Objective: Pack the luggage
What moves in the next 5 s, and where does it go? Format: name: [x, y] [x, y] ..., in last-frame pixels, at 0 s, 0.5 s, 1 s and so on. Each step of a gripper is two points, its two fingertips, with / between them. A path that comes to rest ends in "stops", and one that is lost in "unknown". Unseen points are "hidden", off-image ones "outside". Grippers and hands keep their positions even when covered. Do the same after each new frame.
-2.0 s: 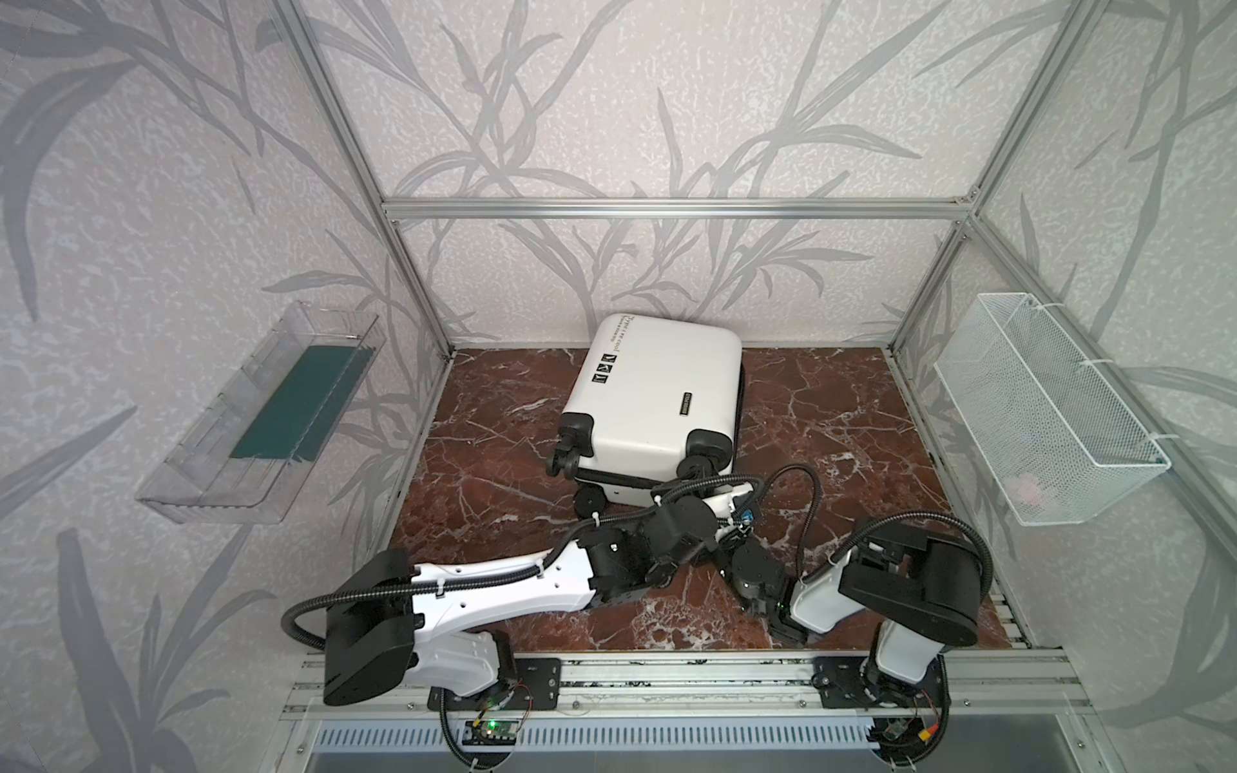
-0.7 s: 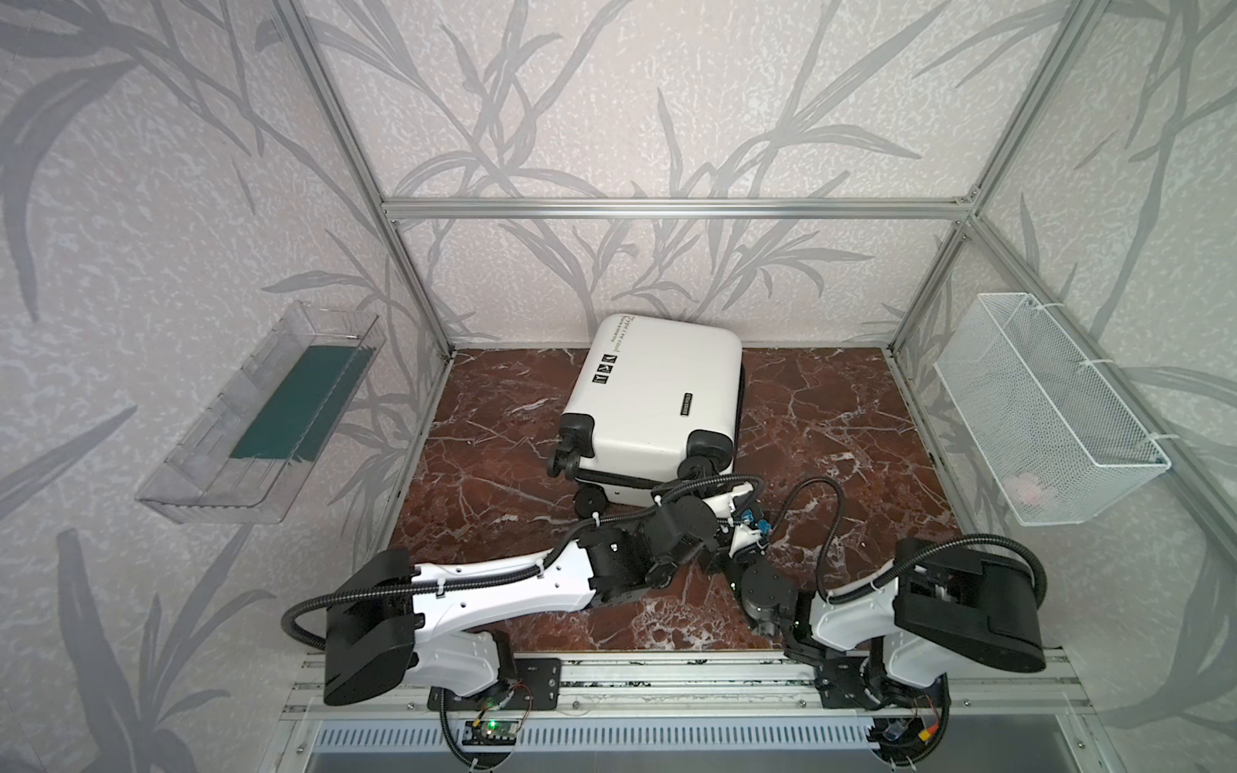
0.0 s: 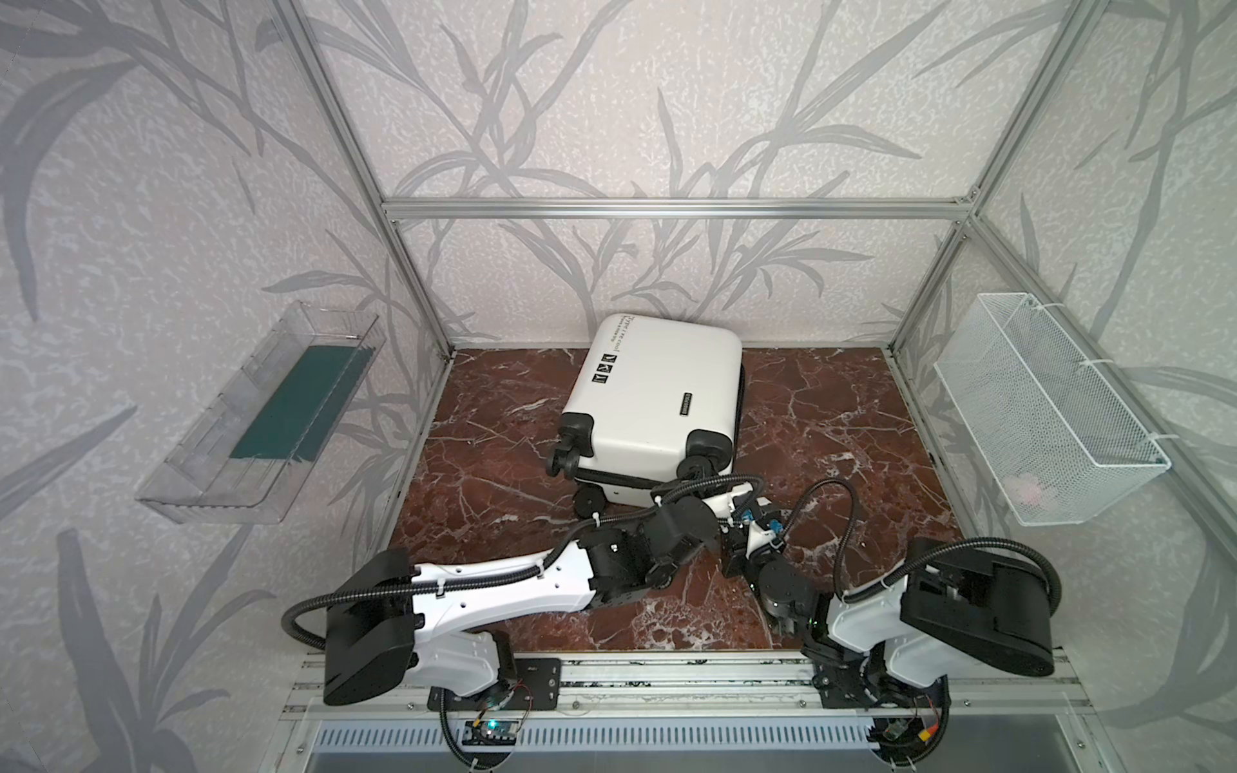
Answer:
robot's right gripper: [721, 514]/[737, 510] [689, 511]/[709, 503] [687, 502]/[704, 497] [696, 497]/[696, 497] [712, 502]/[712, 502] [726, 504]/[726, 504] [765, 499]/[766, 499] [765, 502]/[765, 502] [748, 497]/[766, 493] [731, 516]/[750, 508] [719, 503]/[737, 495]

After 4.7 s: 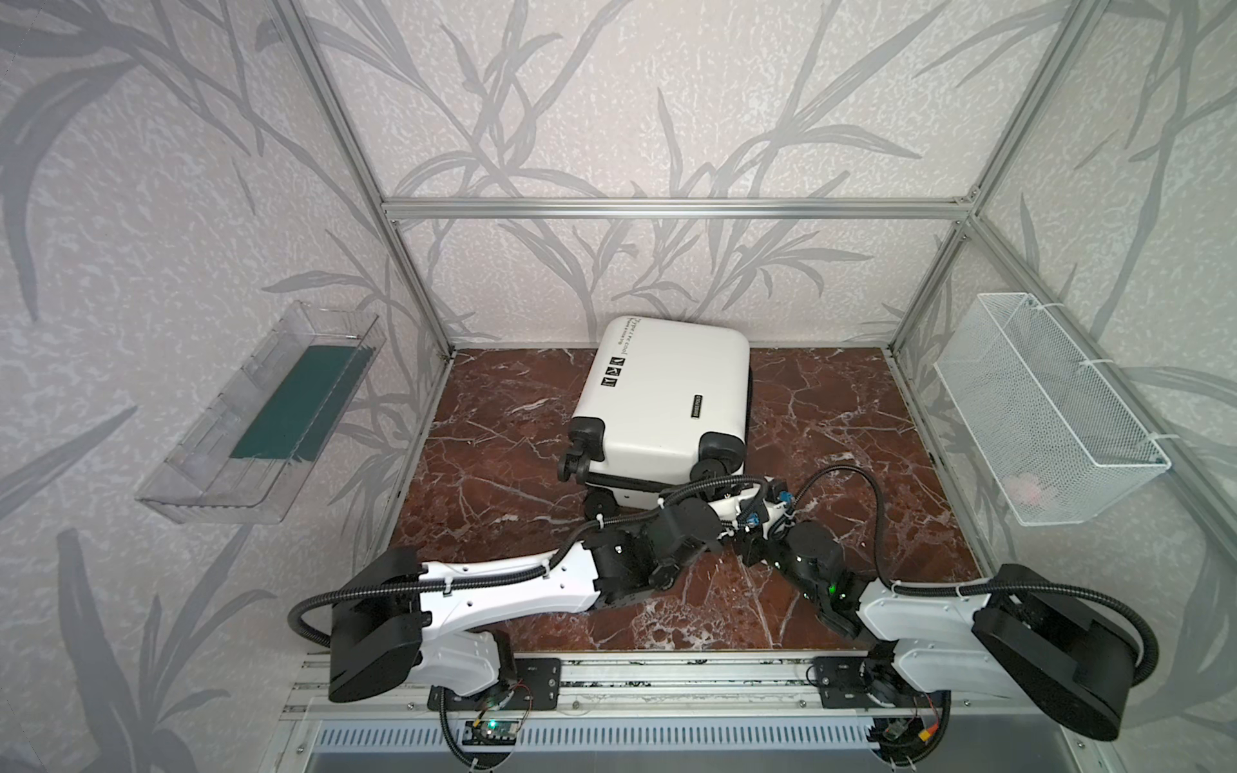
robot's right gripper: [724, 511]/[743, 502] [719, 502]/[735, 495] [722, 500]/[730, 497] [719, 501]/[724, 499] [722, 499]/[723, 499] [730, 501]/[730, 501] [734, 501]/[734, 501] [734, 501]/[734, 501] [752, 492]/[752, 492] [747, 502]/[755, 500] [727, 509]/[740, 503]

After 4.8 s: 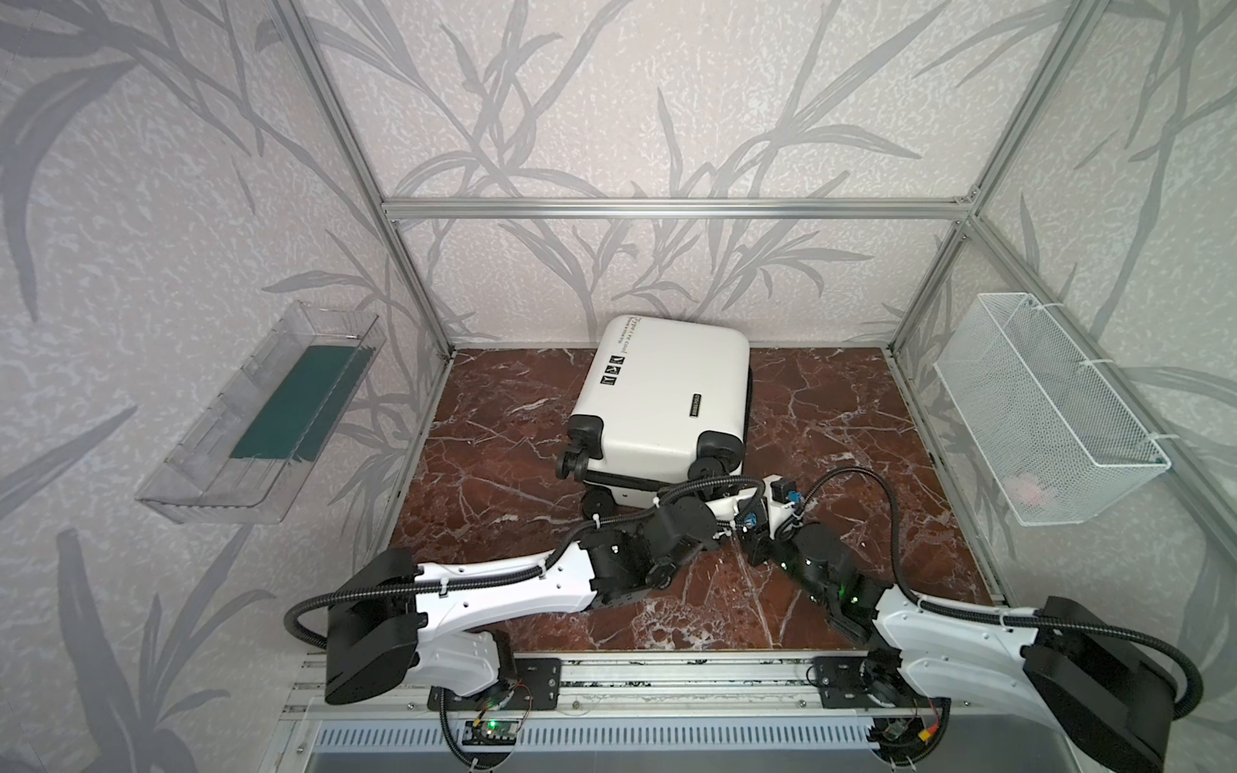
robot's right gripper: [731, 507]/[745, 501] [719, 504]/[732, 498] [719, 502]/[719, 502] [728, 504]/[728, 504] [733, 506]/[733, 506] [731, 513]/[731, 513] [735, 511]/[735, 511] [741, 510]/[741, 510] [728, 515]/[728, 515] [726, 508]/[726, 508] [763, 498]/[763, 498]

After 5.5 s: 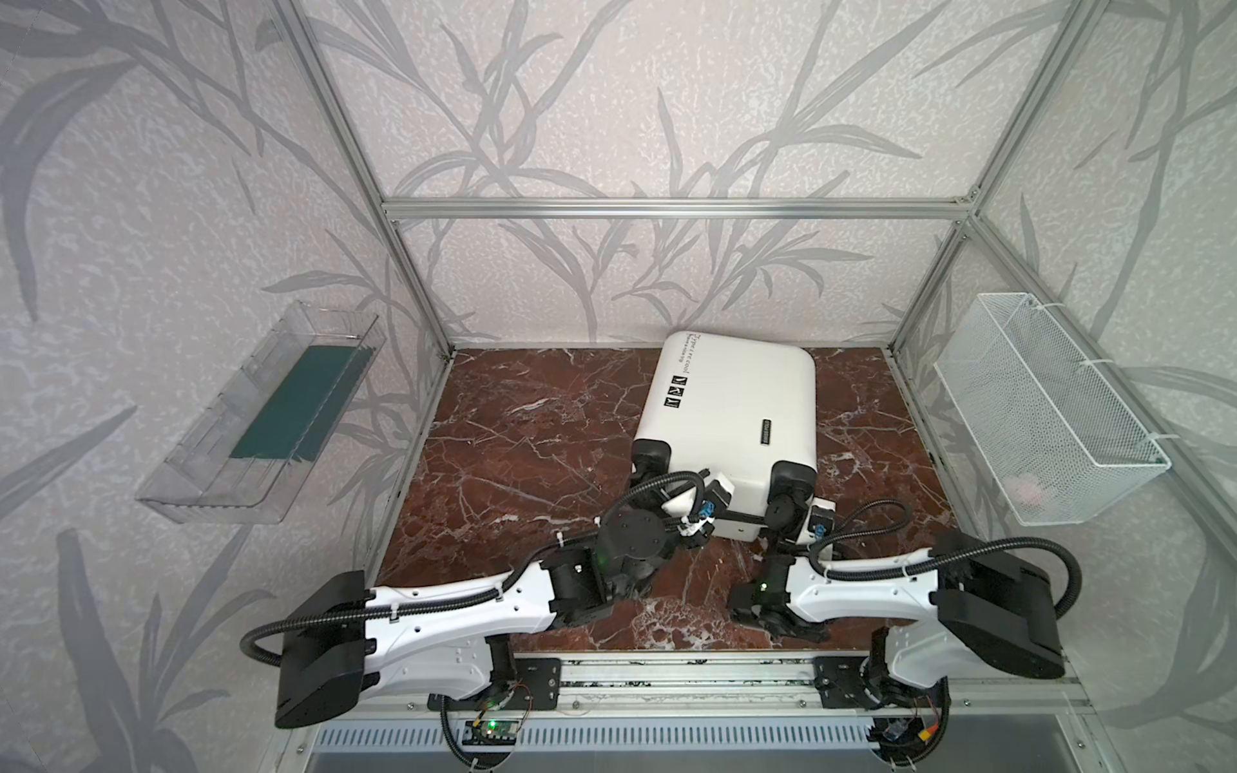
white wheeled suitcase: [727, 433] [723, 437] [709, 431] [696, 428] [682, 426] [673, 425] [668, 426] stops
robot's left gripper: [707, 472]/[707, 472] [684, 451]/[707, 473] [638, 425]/[688, 459] [573, 404]/[632, 423] [553, 408]/[611, 422] [524, 398]/[585, 409] [463, 364]/[532, 365] [423, 334]/[493, 327] [431, 337]/[500, 331] [483, 390]/[540, 384] [528, 445]/[577, 440]
robot's right gripper: [821, 509]/[821, 509] [800, 508]/[831, 509] [761, 507]/[795, 507] [706, 506]/[741, 505] [664, 509]/[706, 508] [592, 501]/[639, 503] [559, 483]/[608, 484] [504, 464]/[554, 443] [545, 411]/[601, 387] [674, 474]/[723, 461] [729, 491]/[774, 493]

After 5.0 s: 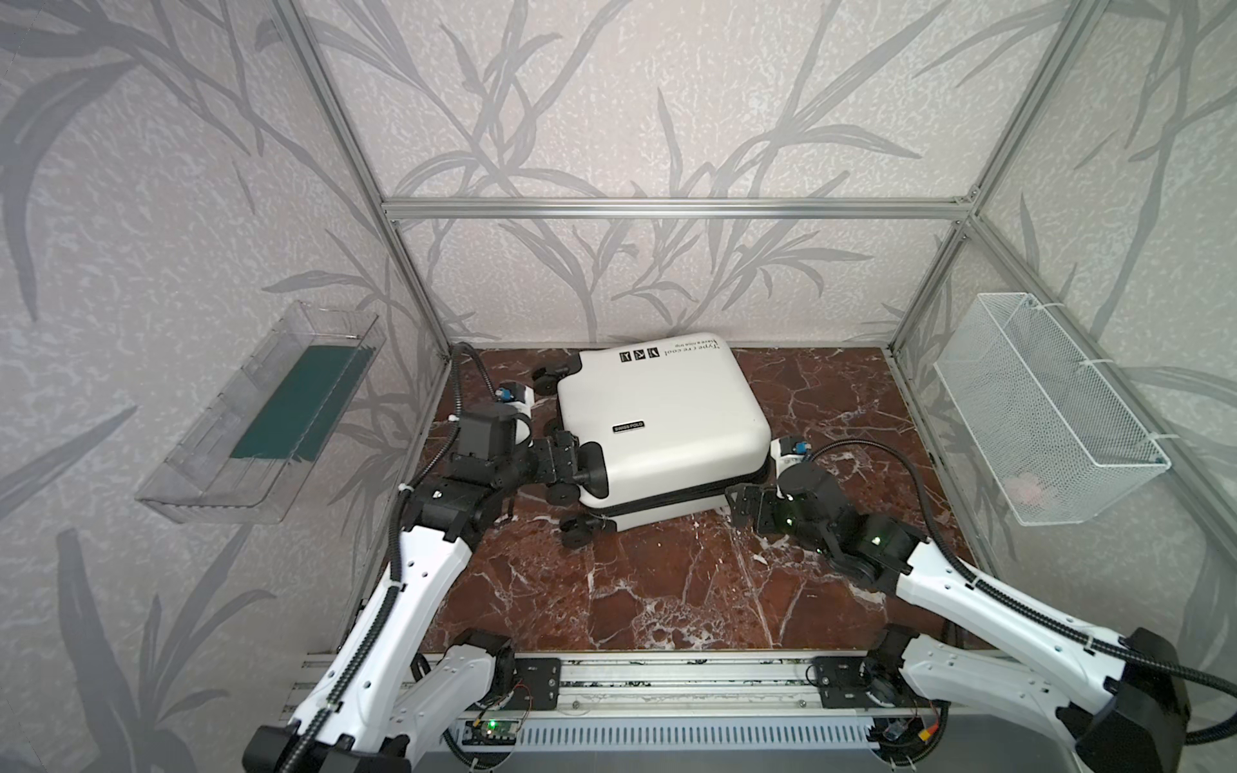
white wheeled suitcase: [661, 427] [669, 422] [677, 416] [680, 410] [680, 410] [680, 410] [680, 410] [680, 410] [680, 410] [684, 408] [690, 404]
robot's left gripper: [528, 445]/[577, 440] [569, 421]/[613, 418] [593, 400]/[637, 399] [556, 420]/[604, 424] [561, 481]/[603, 485] [568, 479]/[610, 485] [567, 475]/[610, 483] [564, 470]/[608, 479] [560, 470]/[605, 481] [558, 469]/[604, 482] [568, 466]/[613, 485]
robot's right gripper: [729, 491]/[774, 493] [727, 469]/[768, 476] [732, 442]/[772, 454] [743, 465]/[780, 474] [686, 524]/[715, 513] [656, 533]/[676, 520] [642, 520]/[659, 509] [639, 509]/[650, 503] [645, 502]/[645, 502] [678, 494]/[678, 494] [725, 478]/[725, 478]

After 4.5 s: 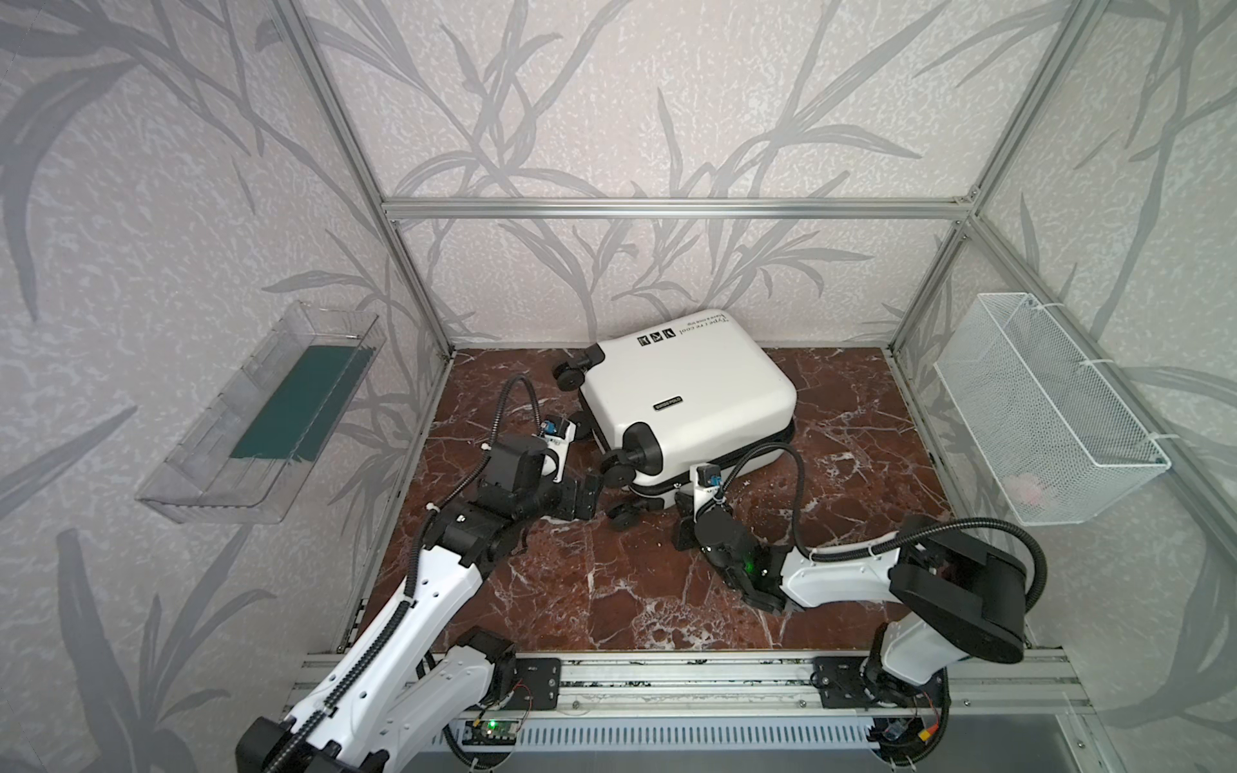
robot's left gripper: [558, 469]/[604, 482] [568, 466]/[613, 485] [624, 458]/[661, 491] [654, 447]/[686, 480] [668, 454]/[688, 474] [674, 460]/[684, 470] [658, 473]/[670, 485] [639, 492]/[651, 504] [590, 454]/[636, 477] [564, 449]/[610, 445] [588, 413]/[628, 406]
robot's right gripper: [678, 494]/[678, 494] [725, 478]/[725, 478] [723, 479]/[723, 479] [724, 479]/[724, 479] [724, 479]/[724, 479] [739, 473]/[740, 473] [776, 456]/[776, 456] [784, 448]/[784, 448] [817, 433]/[846, 451] [787, 359]/[819, 375] [762, 358]/[783, 370]

